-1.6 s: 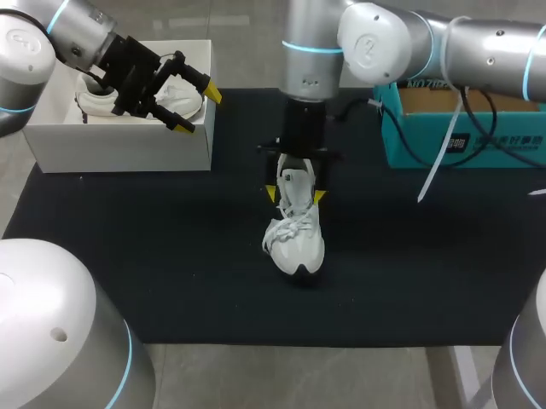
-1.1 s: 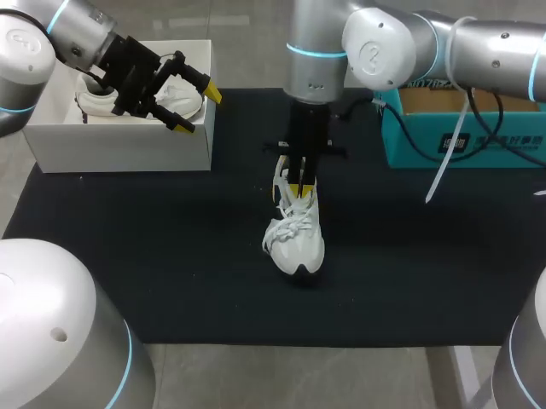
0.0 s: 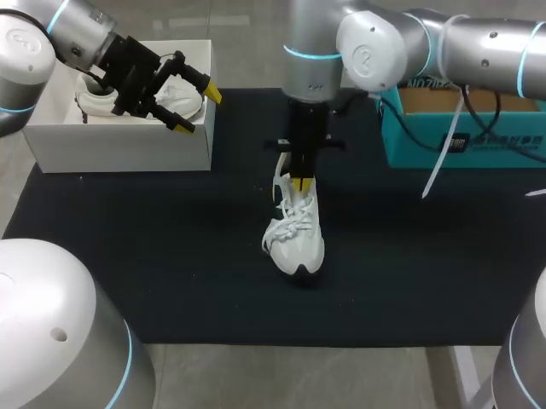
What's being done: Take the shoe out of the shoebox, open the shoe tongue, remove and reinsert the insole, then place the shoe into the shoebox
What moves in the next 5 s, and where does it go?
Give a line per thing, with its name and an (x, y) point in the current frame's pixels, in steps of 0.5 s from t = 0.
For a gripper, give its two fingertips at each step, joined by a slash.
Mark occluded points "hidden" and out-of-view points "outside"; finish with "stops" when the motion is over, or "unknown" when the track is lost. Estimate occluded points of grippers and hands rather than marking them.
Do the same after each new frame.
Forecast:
white sneaker: (296, 216) (296, 216) (296, 216) (296, 216) (296, 216) (296, 216) (296, 216) (296, 215) (292, 208) (296, 171) (303, 137)
robot's right gripper: (298, 191)/(298, 191) (297, 176)/(297, 176) (290, 164)/(290, 164) (290, 159)/(290, 159) (302, 143)/(306, 136) (295, 152)/(300, 130) (300, 169)/(304, 143) (297, 173)/(301, 150) (299, 162)/(300, 156) (305, 125)/(306, 120) (303, 85)/(304, 79)

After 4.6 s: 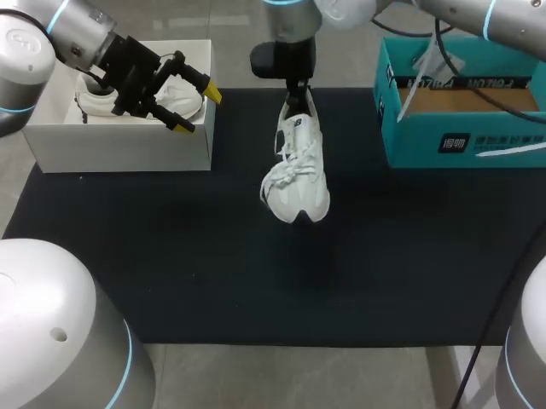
white sneaker: (298, 163) (304, 130) (334, 120) (365, 110) (387, 104) (404, 101) (435, 97) (470, 92) (504, 87) (534, 82) (543, 73)
robot's right gripper: (304, 115)/(305, 110) (304, 79)/(306, 73) (304, 75)/(306, 69) (345, 58)/(346, 52) (405, 51)/(406, 45) (409, 51)/(410, 46) (453, 42)/(454, 36) (502, 43)/(503, 38) (504, 44)/(504, 39) outside outside

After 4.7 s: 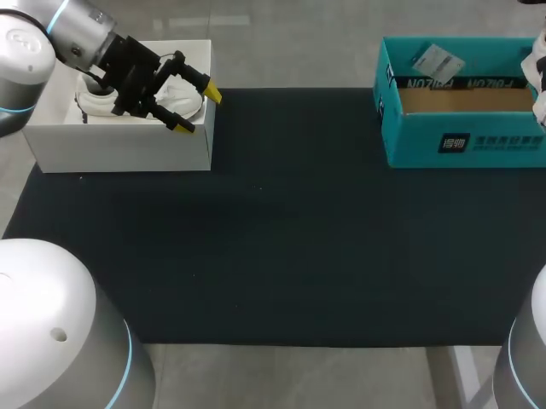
white sneaker: (544, 80) (541, 69) (531, 61) (518, 56) (504, 50) (494, 64) (486, 91) (482, 109) (483, 117) (483, 123) (484, 124)
robot's right gripper: outside outside outside outside outside outside outside outside outside (544, 130)/outside (537, 109)/outside

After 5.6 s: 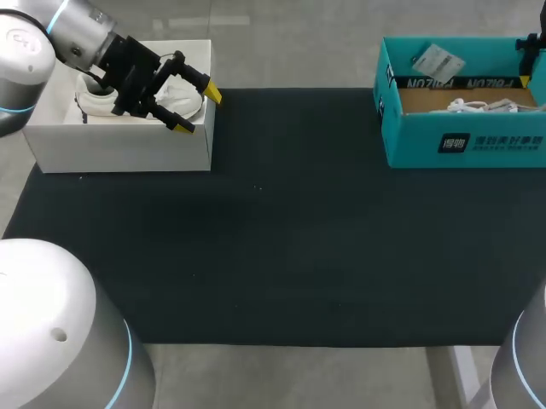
robot's left gripper: (219, 102)/(196, 130) (219, 102)/(196, 130) (193, 84)/(170, 105) (161, 65)/(132, 77) (137, 69)/(102, 76) (124, 73)/(90, 82) (124, 73)/(90, 82) (113, 73)/(77, 74) (96, 76)/(74, 76) (84, 80)/(71, 79) (86, 83)/(71, 82)
robot's right gripper: (524, 86)/outside (503, 99)/outside stops

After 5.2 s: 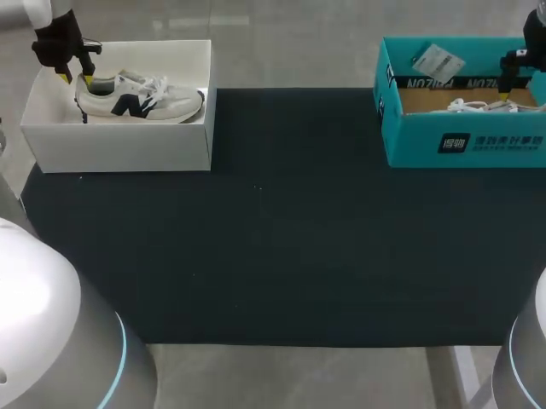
white sneaker: (137, 101) (137, 101) (137, 101) (135, 93) (131, 72) (128, 54) (131, 46) (142, 45) (158, 48) (193, 70) (229, 107)
robot's left gripper: (89, 83)/(73, 82) (92, 92)/(76, 90) (92, 100)/(77, 99) (85, 101)/(81, 100) (79, 84)/(75, 83) (72, 56)/(68, 56) (68, 55)/(64, 54) (72, 53)/(68, 53) (91, 47)/(86, 46) (118, 62)/(113, 61) (151, 104)/(146, 103)

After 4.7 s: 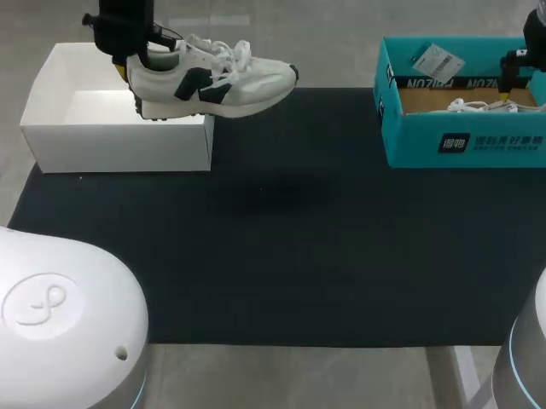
white sneaker: (210, 81) (244, 127) (273, 168) (301, 188) (313, 191) (319, 210) (329, 231) (330, 239) stops
robot's left gripper: (133, 79)/(128, 78) (166, 126)/(161, 124) (194, 168)/(189, 167) (216, 190)/(211, 189) (230, 189)/(225, 188) (239, 206)/(234, 205) (253, 224)/(248, 223) (257, 234)/(253, 233) (280, 229)/(249, 224) (279, 189)/(234, 199) (272, 173)/(227, 184)

